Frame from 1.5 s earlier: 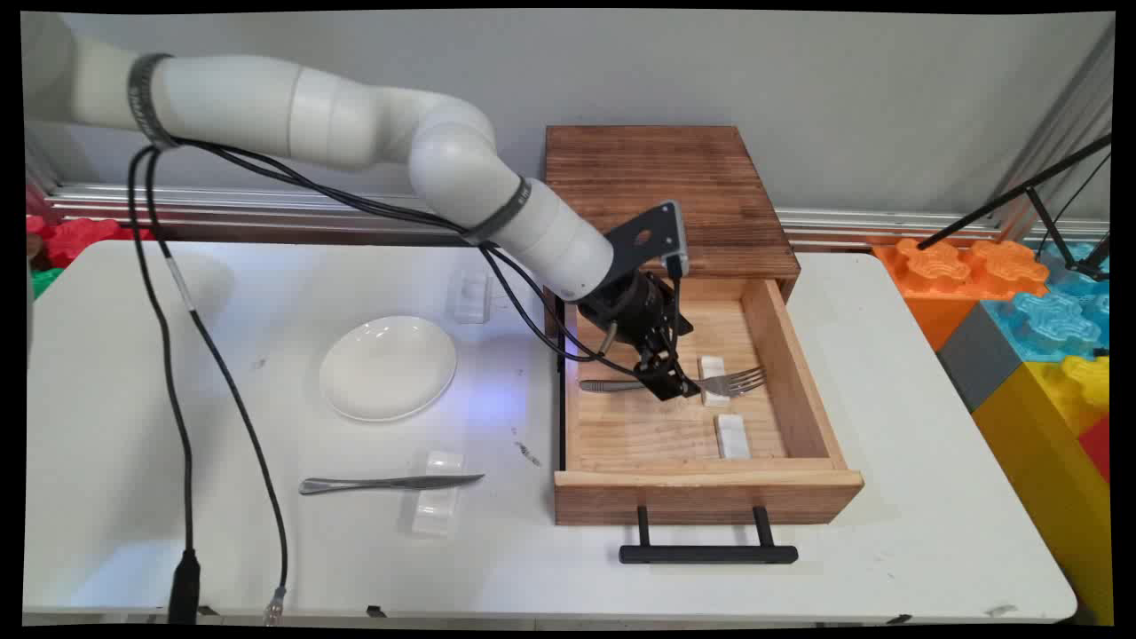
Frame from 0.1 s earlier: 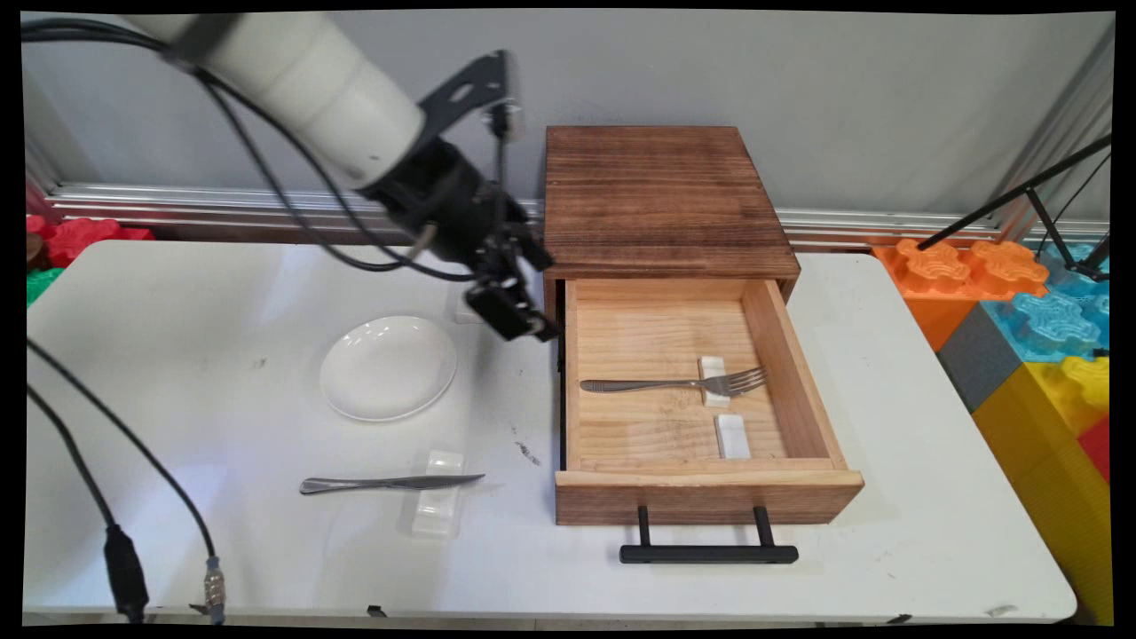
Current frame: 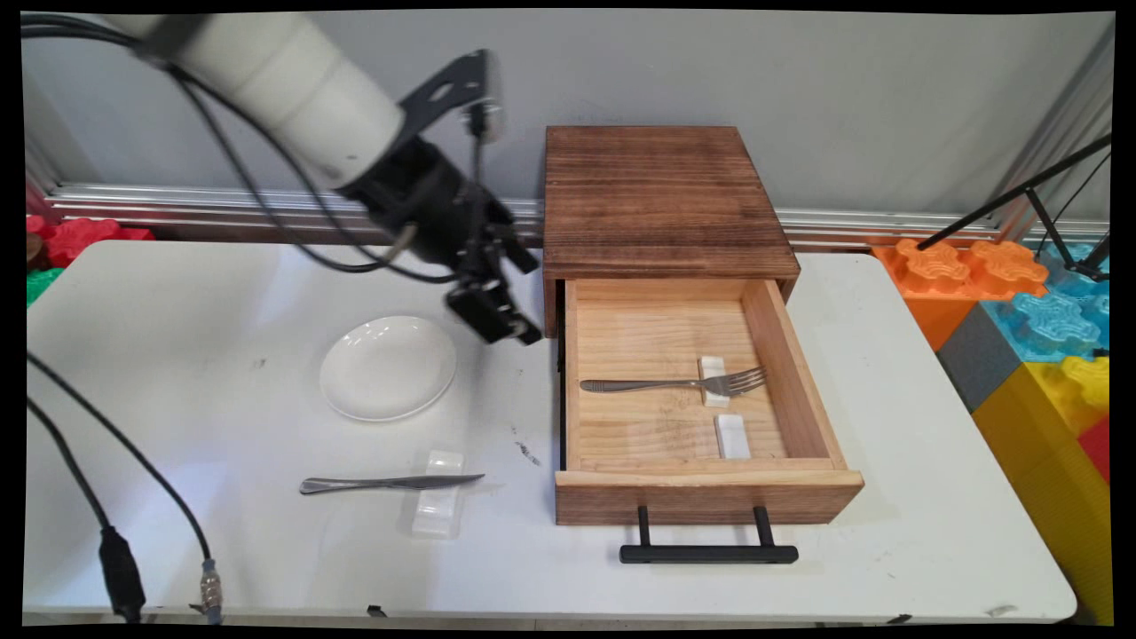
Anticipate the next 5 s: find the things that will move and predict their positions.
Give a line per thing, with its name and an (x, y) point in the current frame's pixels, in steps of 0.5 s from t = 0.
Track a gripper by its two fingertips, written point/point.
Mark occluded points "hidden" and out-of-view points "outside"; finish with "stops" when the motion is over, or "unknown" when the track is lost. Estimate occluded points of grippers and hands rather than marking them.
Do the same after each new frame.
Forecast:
black two-finger gripper: (534, 337)/(534, 266) (460, 374)/(468, 300) (386, 410)/(401, 333) (352, 453)/(370, 375) (345, 497)/(362, 418) (349, 514)/(366, 435) (357, 518)/(375, 442) (366, 515)/(382, 440) (373, 515)/(387, 442) (377, 505)/(386, 458) (381, 494)/(385, 475)

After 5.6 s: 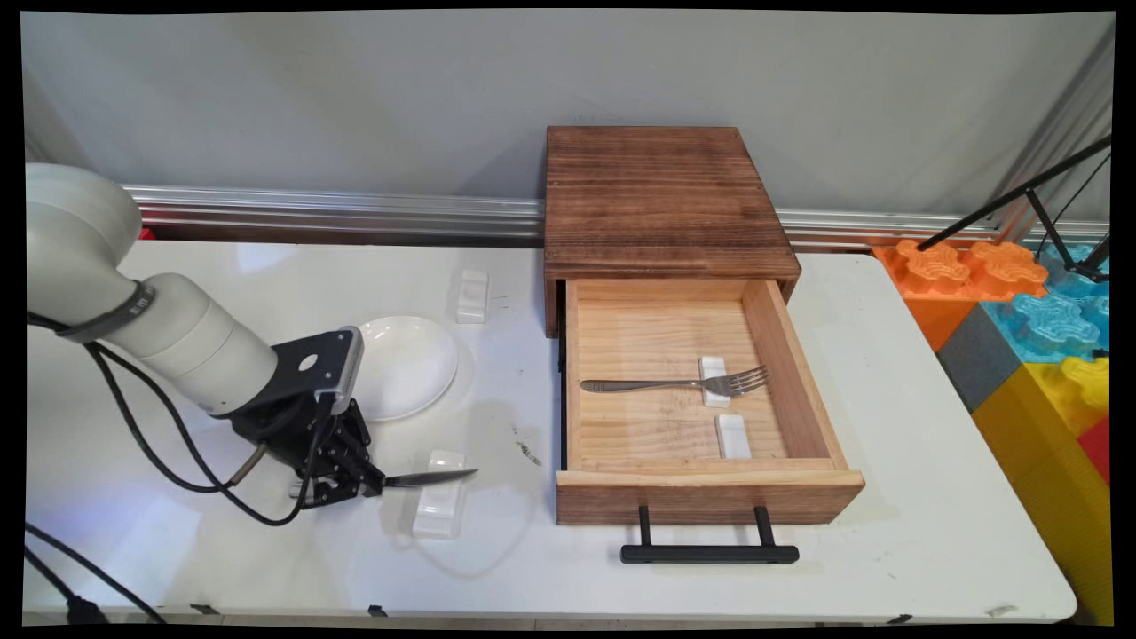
metal table knife: (383, 483) (392, 454) (411, 395) (464, 342) (552, 331) (659, 332) (710, 353) (712, 384) (705, 402) (697, 421) (693, 432)
black two-finger gripper: (378, 490)/(382, 477) (385, 462)/(388, 449) (403, 402)/(407, 389) (455, 351)/(458, 338) (541, 342)/(544, 328) (650, 342)/(649, 328) (702, 364)/(701, 350) (705, 394)/(703, 380) (698, 412)/(696, 399) (690, 430)/(689, 417) (687, 440)/(685, 428)

